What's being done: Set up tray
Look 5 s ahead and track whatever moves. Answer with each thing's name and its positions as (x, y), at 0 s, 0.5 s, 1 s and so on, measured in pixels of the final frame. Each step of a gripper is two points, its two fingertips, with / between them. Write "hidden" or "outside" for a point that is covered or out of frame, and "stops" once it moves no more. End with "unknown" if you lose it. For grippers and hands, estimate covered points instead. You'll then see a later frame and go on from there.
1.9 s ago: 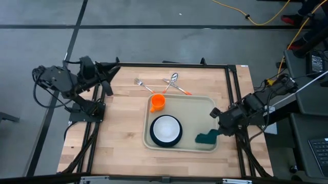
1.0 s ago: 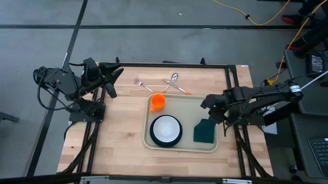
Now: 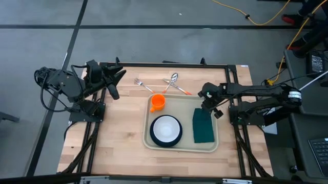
robot's left gripper: (123, 67)/(126, 70) (125, 64)/(128, 67) (127, 65)/(129, 68) (127, 65)/(129, 68) (127, 65)/(129, 68) (127, 65)/(129, 68) (127, 65)/(129, 68) (130, 69)/(133, 72) (131, 71)/(133, 75) (130, 72)/(132, 76) (128, 70)/(131, 74)
robot's right gripper: (202, 110)/(202, 110) (203, 108)/(203, 108) (203, 108)/(203, 108) (203, 108)/(203, 108) (204, 109)/(203, 108) (204, 108)/(202, 105) (202, 104)/(201, 98) (193, 66)/(195, 59) (191, 66)/(195, 60) (179, 76)/(183, 72) (179, 84)/(184, 78)

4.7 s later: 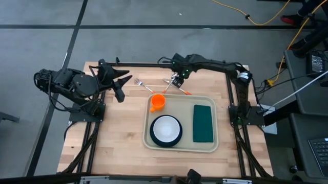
knife with orange handle: (177, 87) (177, 87) (177, 87) (177, 87) (177, 88) (175, 87) (175, 78) (179, 70) (198, 92) (209, 109) (207, 118)
robot's left gripper: (130, 72)/(132, 75) (127, 68)/(130, 72) (128, 69)/(130, 72) (128, 69)/(130, 73) (128, 69)/(130, 73) (128, 69)/(130, 72) (128, 70)/(131, 73) (124, 65)/(127, 69) (112, 54)/(115, 57) (114, 59)/(117, 64) (115, 62)/(117, 66)
robot's right gripper: (178, 82)/(181, 77) (178, 84)/(183, 78) (176, 89)/(181, 83) (177, 92)/(181, 86) (178, 90)/(179, 89) (179, 89)/(179, 89) (176, 79)/(176, 78) (185, 71)/(186, 70) (205, 97)/(206, 96) (208, 115)/(209, 114) (207, 125)/(207, 125)

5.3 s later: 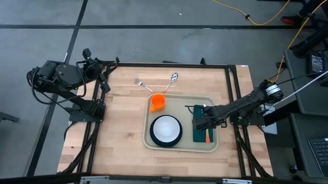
robot's left gripper: (115, 62)/(117, 66) (115, 62)/(117, 66) (115, 62)/(117, 66) (115, 62)/(117, 66) (116, 63)/(118, 67) (116, 63)/(118, 67) (116, 64)/(118, 68) (111, 57)/(114, 62) (103, 52)/(106, 56) (100, 51)/(103, 55) (99, 51)/(102, 55)
robot's right gripper: (206, 126)/(207, 126) (208, 124)/(209, 124) (209, 125)/(210, 125) (207, 126)/(210, 126) (206, 125)/(210, 125) (184, 95)/(188, 96) (164, 73)/(166, 74) (163, 82)/(167, 83) (164, 82)/(168, 82) (164, 78)/(172, 81) (167, 80)/(173, 83)

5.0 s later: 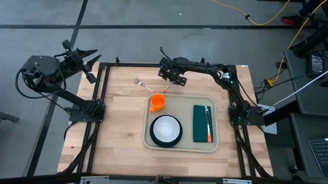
robot's left gripper: (99, 51)/(102, 55) (99, 53)/(101, 57) (100, 56)/(103, 60) (101, 58)/(103, 62) (99, 57)/(101, 62) (100, 58)/(102, 63) (100, 60)/(102, 64) (99, 58)/(101, 62) (99, 59)/(101, 63) (95, 57)/(98, 61) (102, 63)/(104, 67)
robot's right gripper: (167, 80)/(173, 83) (165, 87)/(171, 90) (166, 88)/(171, 90) (168, 88)/(168, 88) (169, 87)/(169, 87) (171, 82)/(171, 82) (169, 78)/(174, 79) (168, 82)/(174, 85) (170, 81)/(174, 83) (170, 81)/(173, 82) (167, 75)/(170, 75)

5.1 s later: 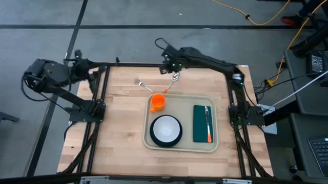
robot's left gripper: (107, 64)/(109, 69) (147, 60)/(148, 64) (169, 69)/(171, 71) (170, 73)/(173, 78) (170, 79)/(173, 84) (172, 84)/(175, 88) (174, 82)/(177, 85) (166, 53)/(168, 55) (139, 32)/(141, 35) (134, 31)/(136, 34) (134, 30)/(136, 33)
robot's right gripper: (168, 71)/(171, 70) (188, 58)/(190, 56) (196, 62)/(199, 58) (201, 53)/(203, 50) (203, 51)/(205, 48) (203, 53)/(205, 50) (204, 56)/(206, 52) (199, 71)/(201, 69) (175, 58)/(177, 57) (186, 45)/(189, 44) (181, 61)/(185, 59)

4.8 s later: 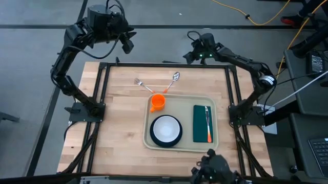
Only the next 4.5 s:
spoon with orange handle: (172, 82) (172, 82) (172, 82) (172, 83) (172, 83) (172, 83) (172, 83) (172, 82) (185, 79) (198, 75)
robot's right gripper: (183, 56)/(186, 54) (180, 69)/(183, 66) (177, 75)/(180, 72) (177, 74)/(178, 72) (177, 73)/(178, 73) (178, 73)/(178, 73) (177, 74)/(178, 72) (177, 76)/(177, 75) (183, 70)/(183, 70) (202, 64)/(202, 64)

